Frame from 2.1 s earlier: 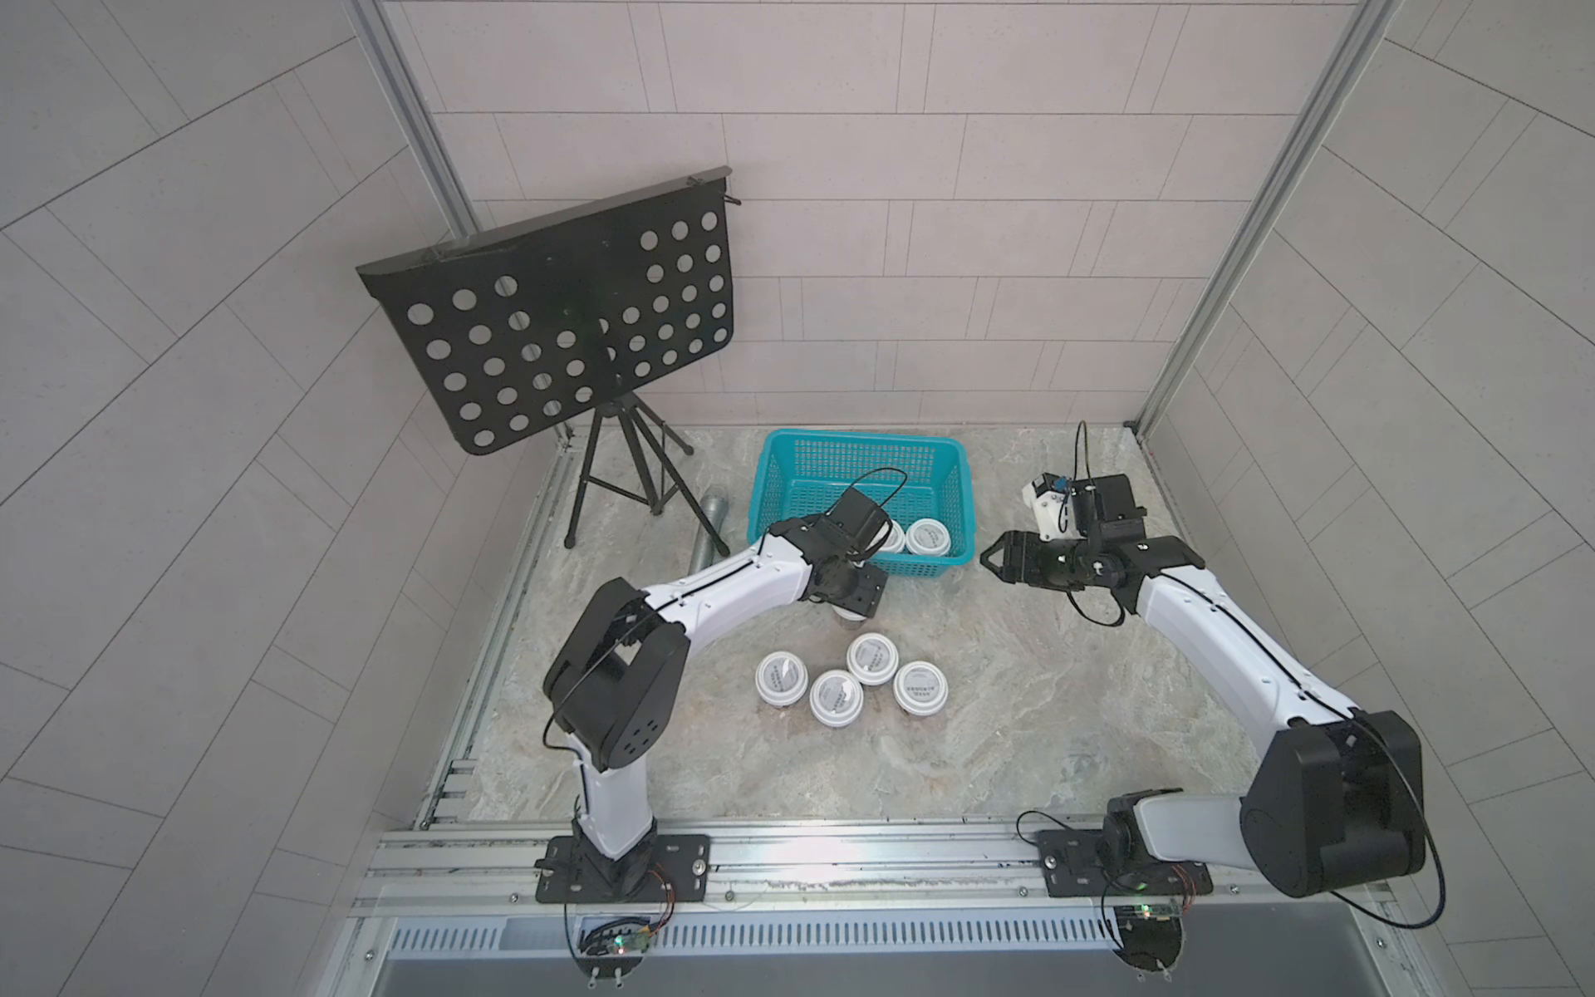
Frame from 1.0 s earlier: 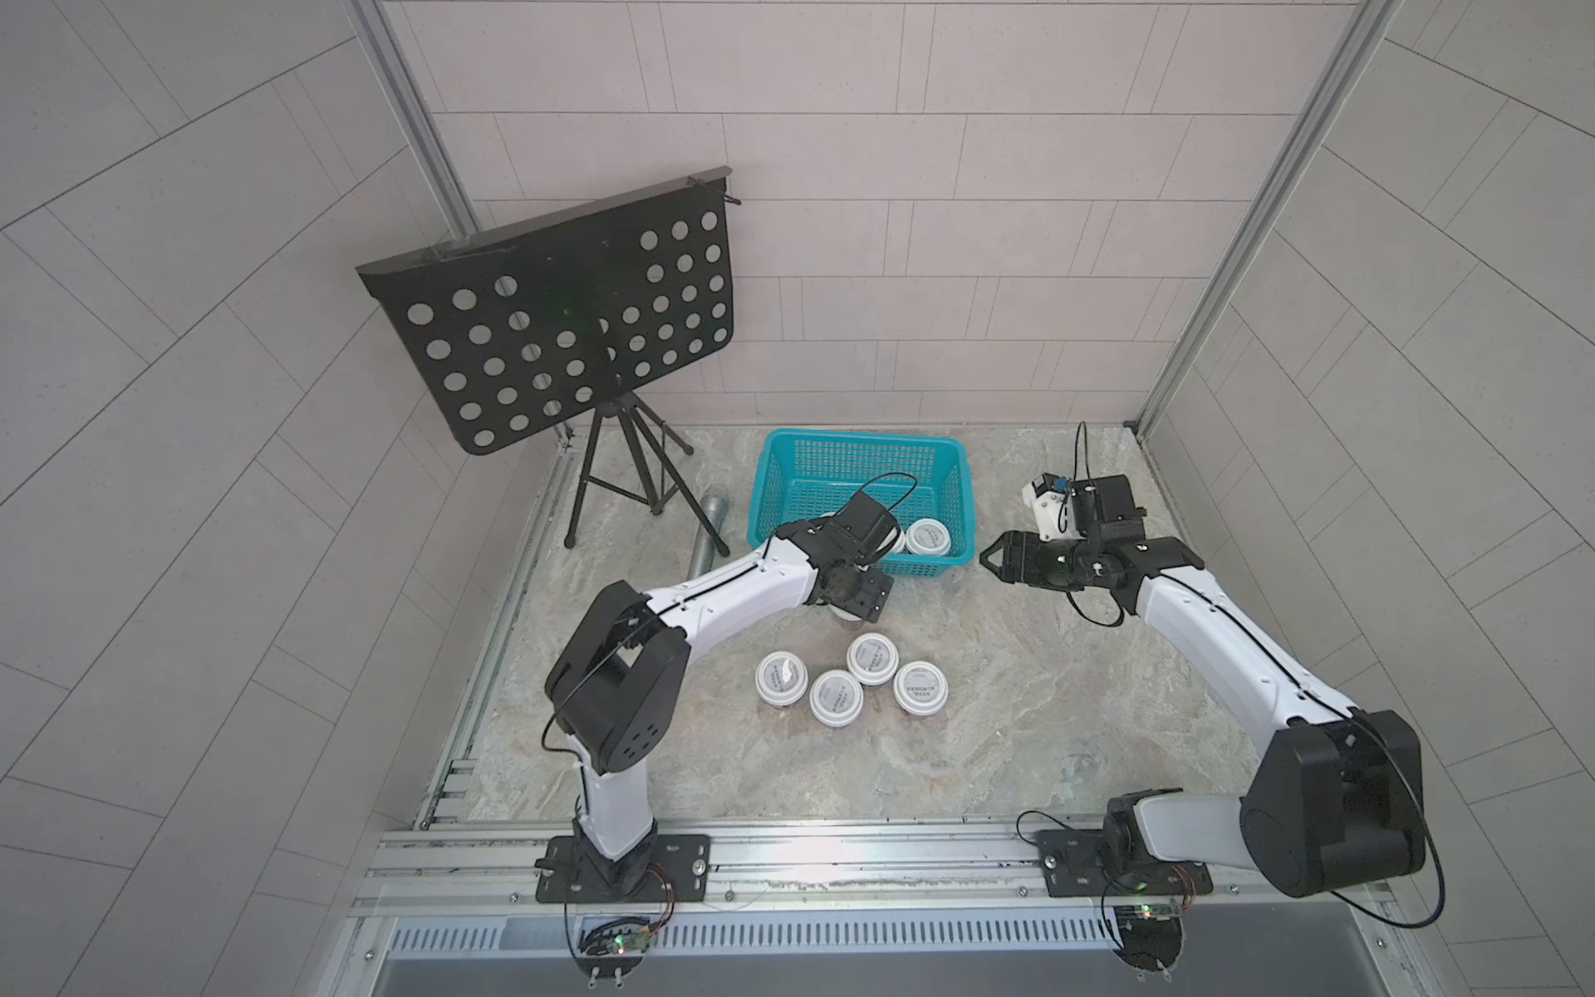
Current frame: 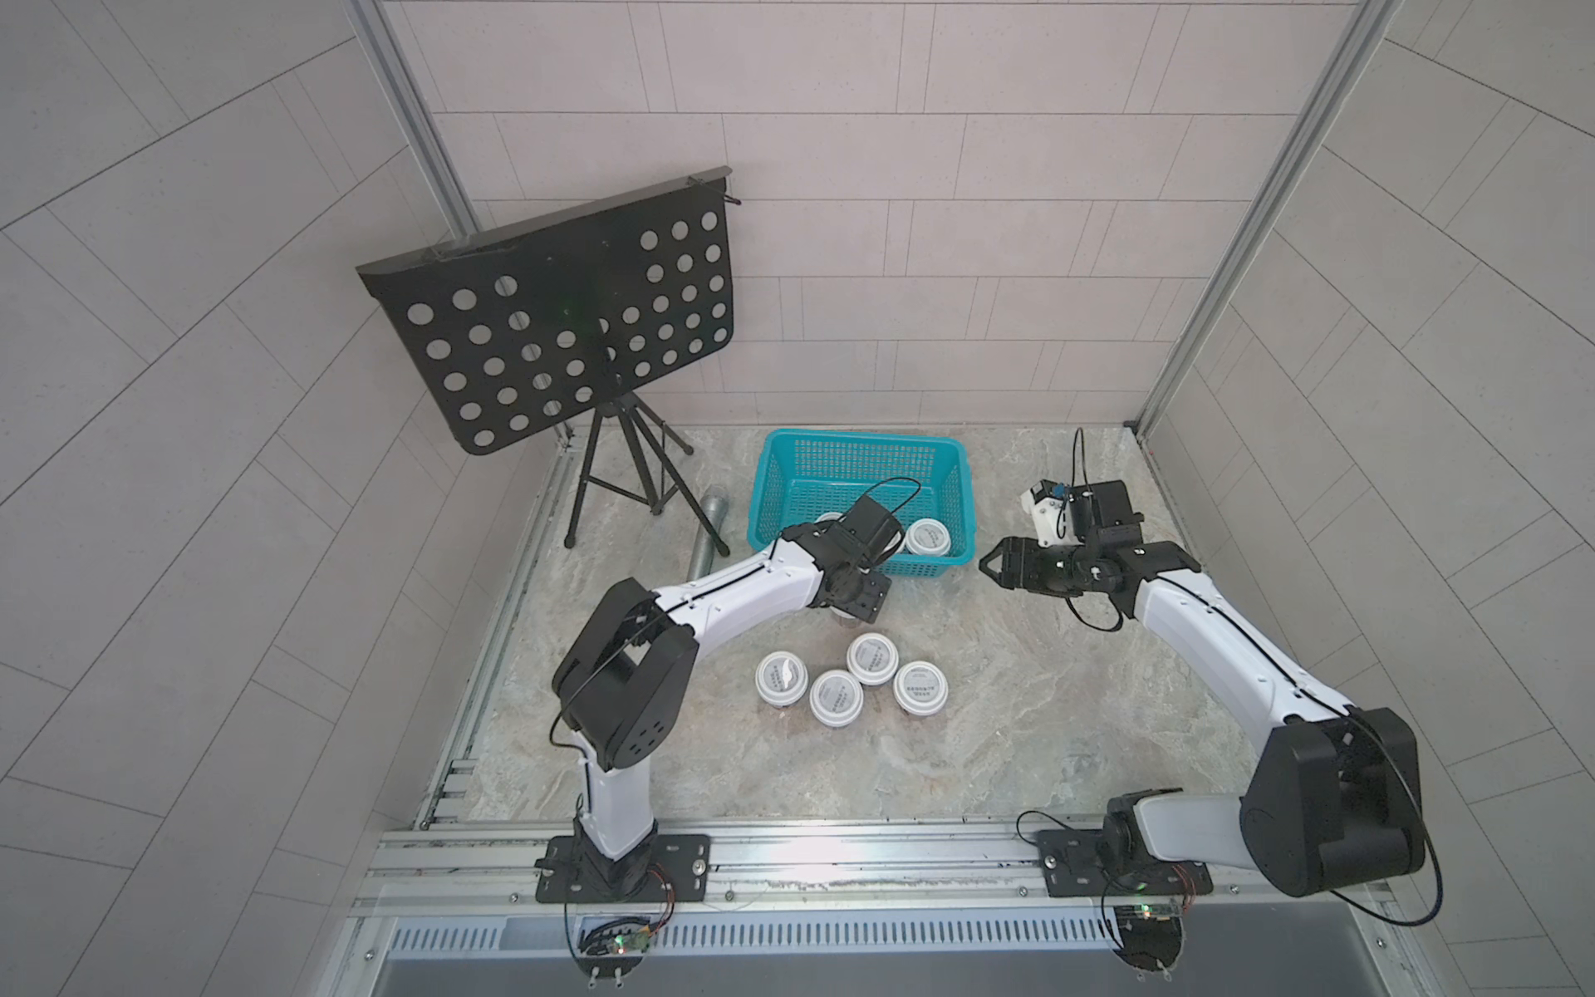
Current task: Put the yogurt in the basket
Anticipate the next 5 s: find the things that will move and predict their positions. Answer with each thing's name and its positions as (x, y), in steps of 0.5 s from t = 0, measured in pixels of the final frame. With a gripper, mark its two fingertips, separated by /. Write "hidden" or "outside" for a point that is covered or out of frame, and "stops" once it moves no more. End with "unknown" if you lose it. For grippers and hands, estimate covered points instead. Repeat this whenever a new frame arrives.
white-lidded yogurt cup: (850, 603) (850, 603) (848, 601) hidden hidden hidden hidden hidden (792, 528) stops
left gripper: (867, 623)/(882, 586) (867, 623)/(882, 586) (864, 623)/(879, 584) (841, 588)/(851, 547) (812, 539)/(815, 497) (798, 520)/(801, 477) (800, 522)/(804, 482) (804, 533)/(810, 493) (809, 543)/(817, 503) stops
right gripper: (979, 568)/(979, 558) (979, 571)/(979, 561) (979, 571)/(979, 561) (978, 564)/(978, 553) (977, 554)/(977, 542) (963, 530)/(963, 520) (958, 538)/(960, 528) stops

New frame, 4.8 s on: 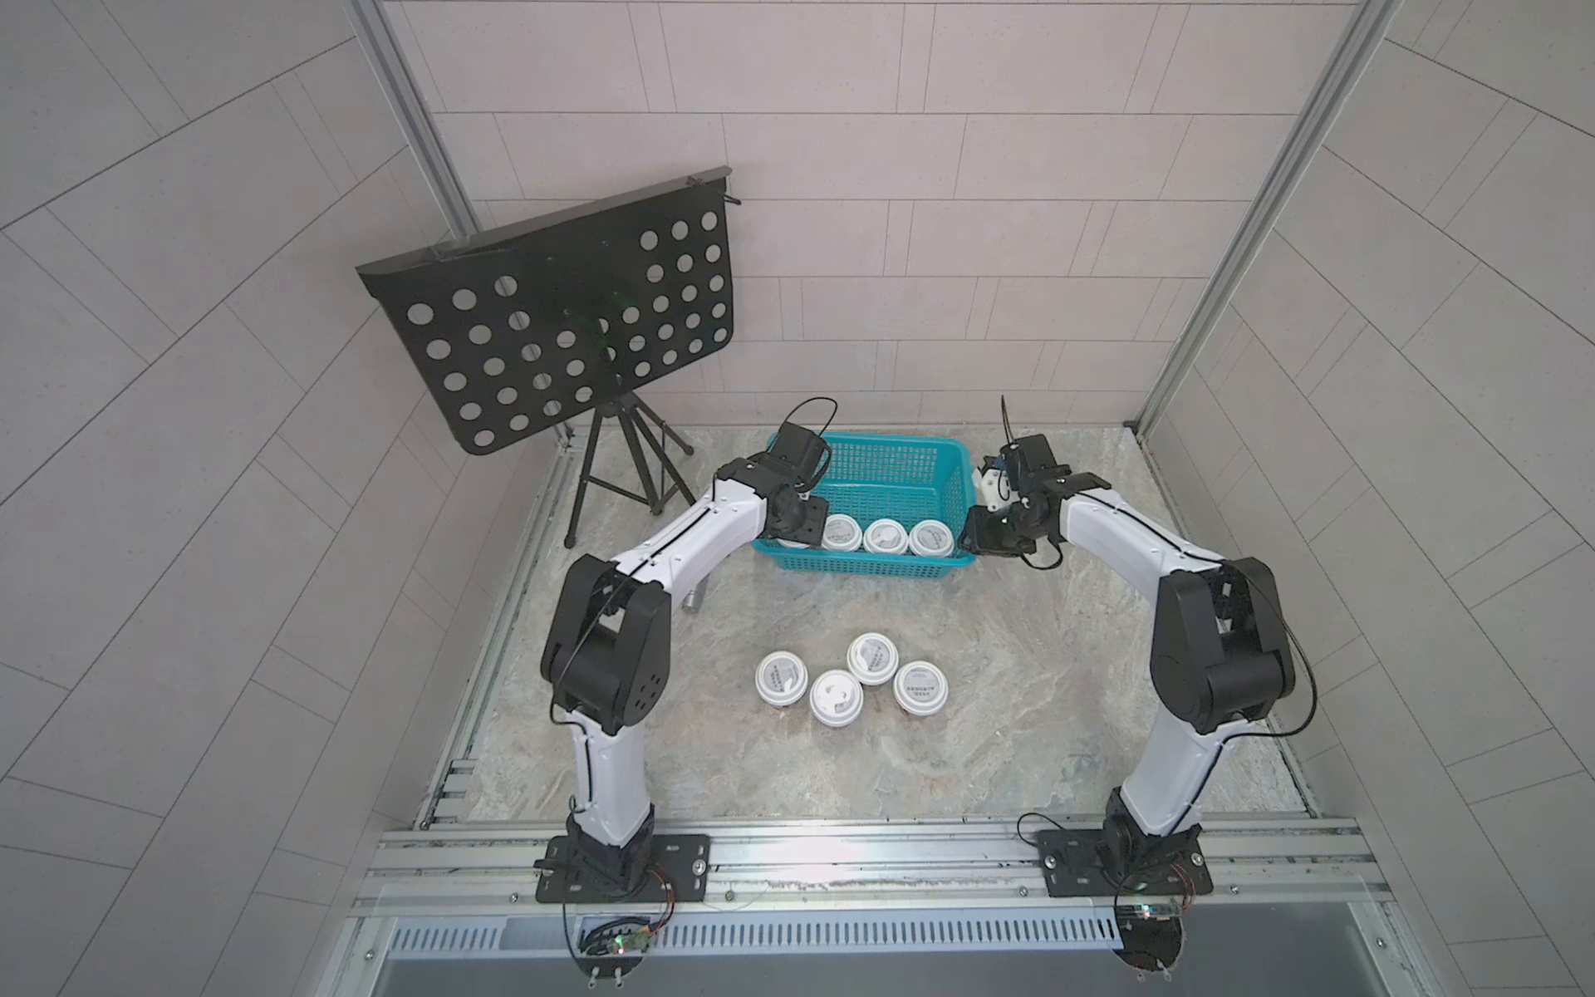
left gripper: (812, 546)/(822, 508) (812, 548)/(820, 511) (815, 551)/(824, 512) (817, 553)/(827, 513) (812, 549)/(821, 507) (797, 543)/(805, 498) (773, 573)/(778, 523) (743, 596)/(743, 543) stops
right gripper: (962, 546)/(964, 536) (962, 546)/(964, 536) (962, 546)/(964, 536) (962, 546)/(964, 536) (962, 547)/(964, 537) (962, 548)/(964, 538) (969, 533)/(972, 518) (967, 638)/(952, 608) (952, 709)/(928, 672) (928, 725)/(901, 688) (922, 725)/(895, 687)

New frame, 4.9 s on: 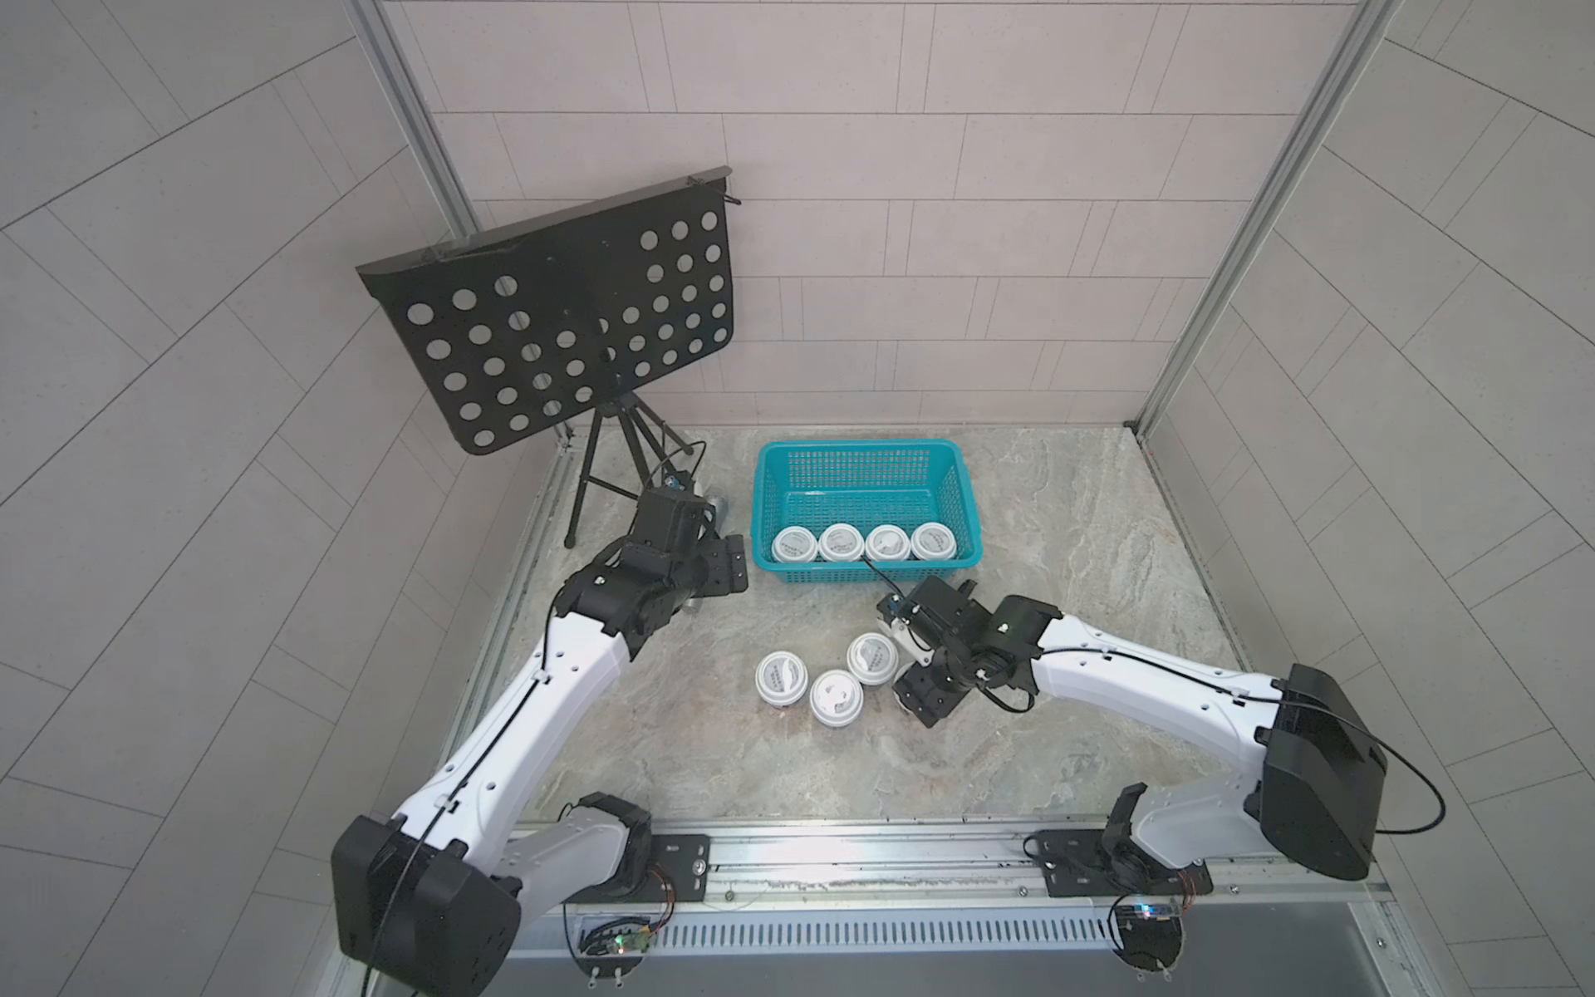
white-lidded yogurt cup: (920, 688) (920, 688) (920, 687) (920, 679) (931, 617) (929, 553) (922, 501) (926, 481) stops
right gripper: (922, 725)/(895, 688) (920, 723)/(895, 683) (917, 717)/(895, 683) (918, 711)/(899, 676) (935, 646)/(920, 611) (938, 577)/(925, 543) (927, 520)/(916, 487) (921, 498)/(912, 464) (914, 496)/(906, 461) stops

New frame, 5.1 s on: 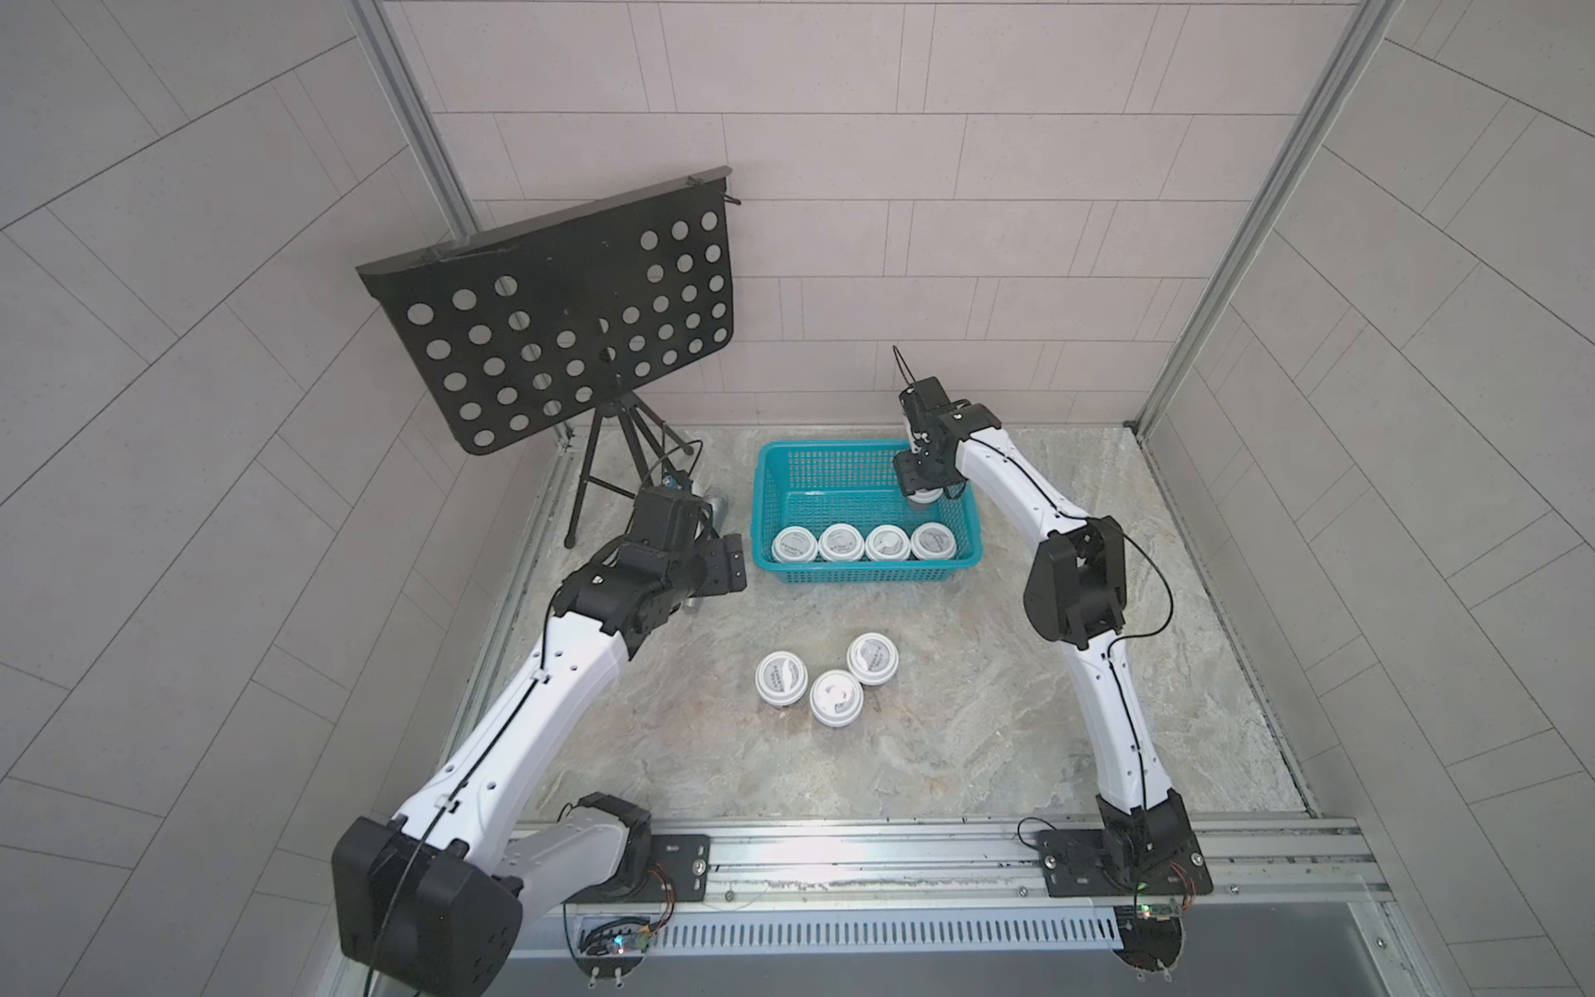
left gripper: (743, 591)/(740, 538) (743, 591)/(740, 538) (743, 591)/(740, 538) (762, 601)/(763, 551) (824, 643)/(841, 594) (880, 690)/(910, 646) stops
right gripper: (905, 496)/(897, 461) (902, 494)/(895, 459) (900, 489)/(892, 451) (935, 483)/(933, 446) (978, 539)/(976, 513) (997, 581)/(994, 561) stops

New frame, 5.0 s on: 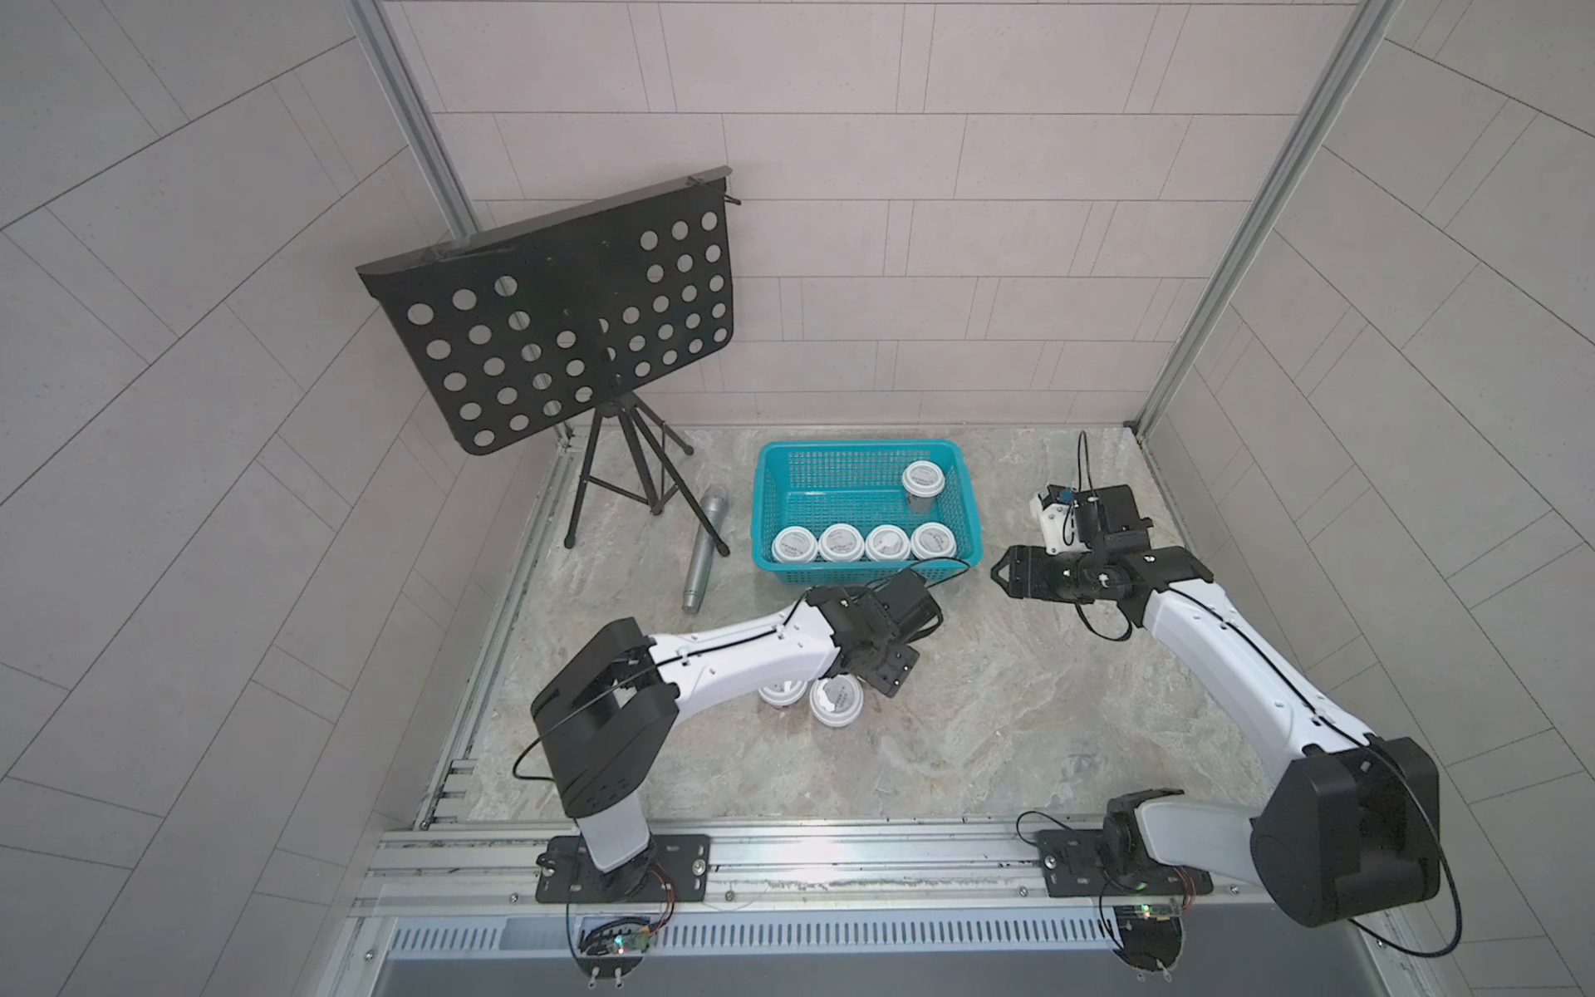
teal plastic basket: (865, 508) (865, 508) (865, 508) (865, 508) (868, 515) (877, 531) (880, 536) (879, 536) stops
white-lidded yogurt cup: (795, 546) (795, 546) hidden hidden hidden hidden (802, 576) stops
white-lidded yogurt cup: (932, 543) (932, 543) (932, 543) (932, 543) (935, 550) (942, 568) (947, 576) (946, 576) stops
white-lidded yogurt cup: (887, 543) (887, 543) (887, 543) (887, 543) (889, 550) (895, 568) stops
white-lidded yogurt cup: (840, 543) (840, 543) hidden hidden hidden (850, 566) (852, 573) (851, 574) stops
left gripper: (887, 693)/(912, 653) (879, 683)/(903, 642) (865, 663)/(887, 621) (851, 643)/(871, 599) (842, 622)/(860, 576) (840, 593)/(855, 546) (868, 549)/(883, 505) (883, 530)/(896, 491) (898, 526)/(910, 489) stops
right gripper: (992, 578)/(992, 566) (985, 567)/(986, 557) (976, 546)/(977, 536) (966, 524)/(968, 515) (966, 522)/(968, 512) (974, 538)/(977, 528) stops

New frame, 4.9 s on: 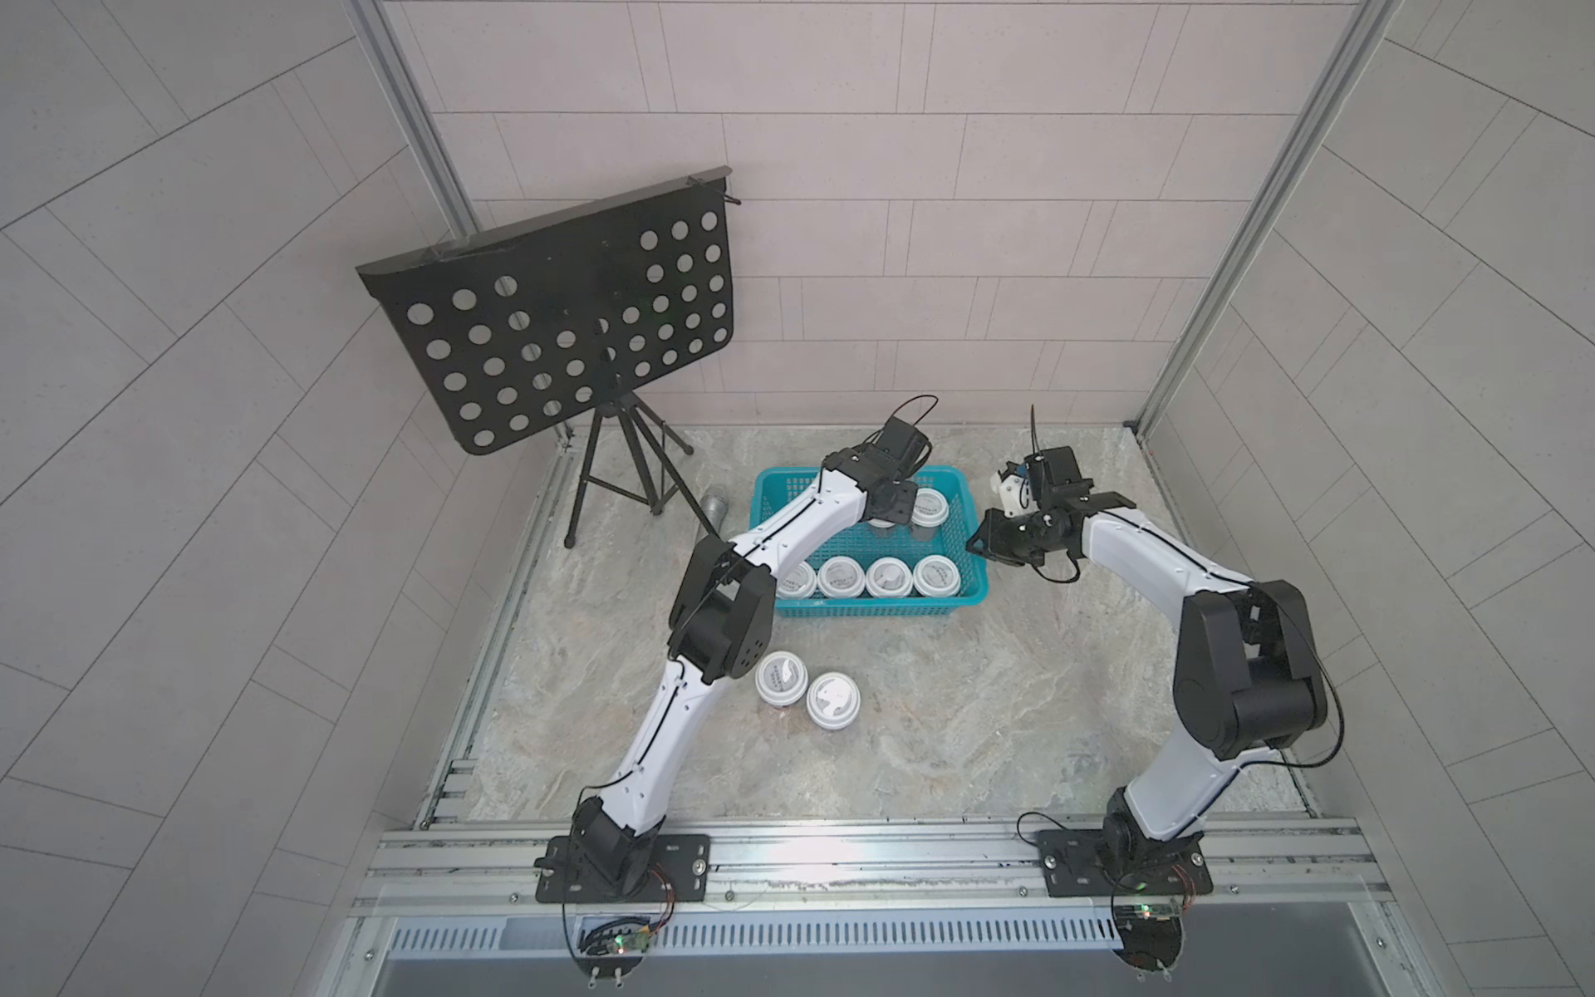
left gripper: (902, 526)/(912, 491) (906, 528)/(916, 491) (909, 526)/(919, 487) (892, 496)/(900, 452) (813, 536)/(814, 489) (720, 596)/(713, 546) stops
right gripper: (967, 548)/(969, 538) (967, 548)/(969, 538) (967, 548)/(969, 538) (965, 536)/(967, 522) (945, 584)/(934, 562) (920, 648)/(892, 616) (872, 725)/(842, 693) (857, 733)/(824, 702) (842, 740)/(805, 710) stops

